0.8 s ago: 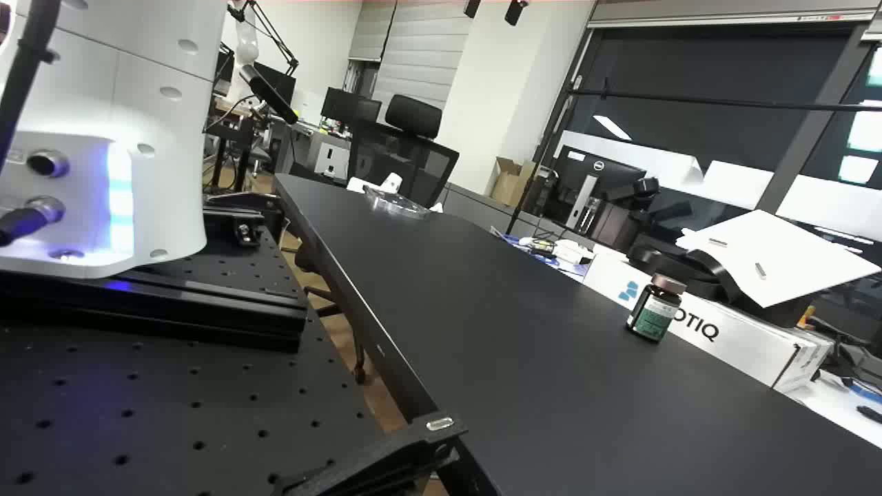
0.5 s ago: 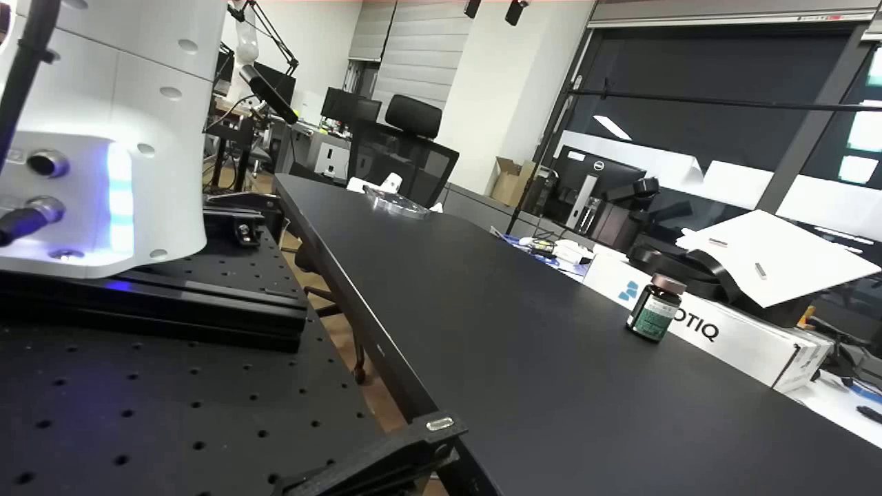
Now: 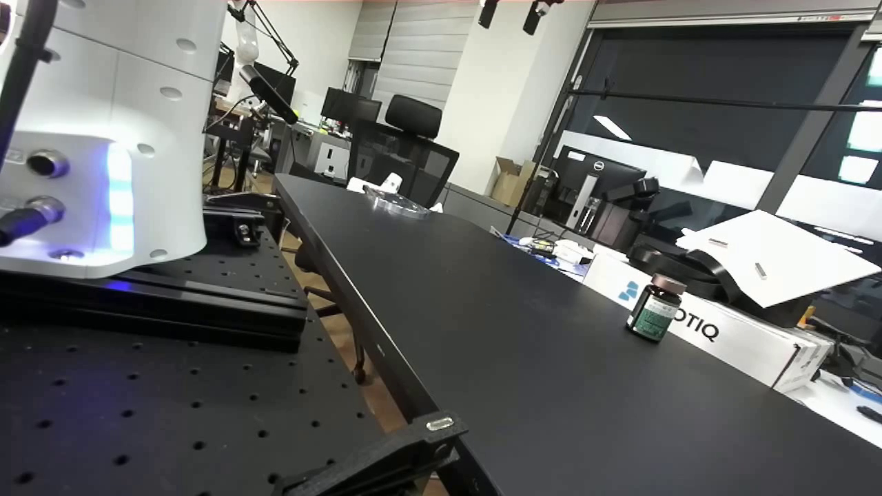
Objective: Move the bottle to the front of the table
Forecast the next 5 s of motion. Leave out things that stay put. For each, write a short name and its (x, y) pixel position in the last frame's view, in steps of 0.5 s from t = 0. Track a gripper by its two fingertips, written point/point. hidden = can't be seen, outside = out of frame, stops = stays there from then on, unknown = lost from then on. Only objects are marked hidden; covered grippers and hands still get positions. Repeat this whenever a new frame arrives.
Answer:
gripper: (528, 33)/(487, 27) (668, 92)/(610, 92) (702, 102)/(641, 102) (719, 106)/(655, 107) (782, 160)/(714, 157) (740, 230)/(685, 219) (742, 230)/(687, 219) (718, 252)/(668, 237) (698, 277)/(651, 259) (692, 291)/(646, 272) (684, 293)/(654, 281)

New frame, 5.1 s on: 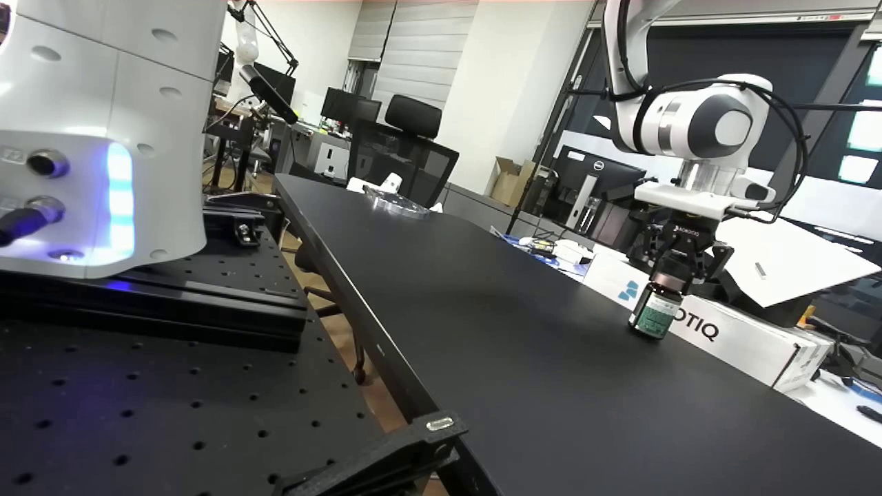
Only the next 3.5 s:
dark bottle with green label: (657, 307) (688, 277) (718, 247) (736, 241) (750, 255) (735, 296) (711, 339) (711, 378)
gripper: (684, 292)/(655, 280) (706, 247)/(673, 238) (750, 219)/(705, 213) (808, 213)/(739, 208) (799, 210)/(731, 205) (803, 274)/(740, 253) (770, 313)/(715, 283) (773, 365)/(714, 328)

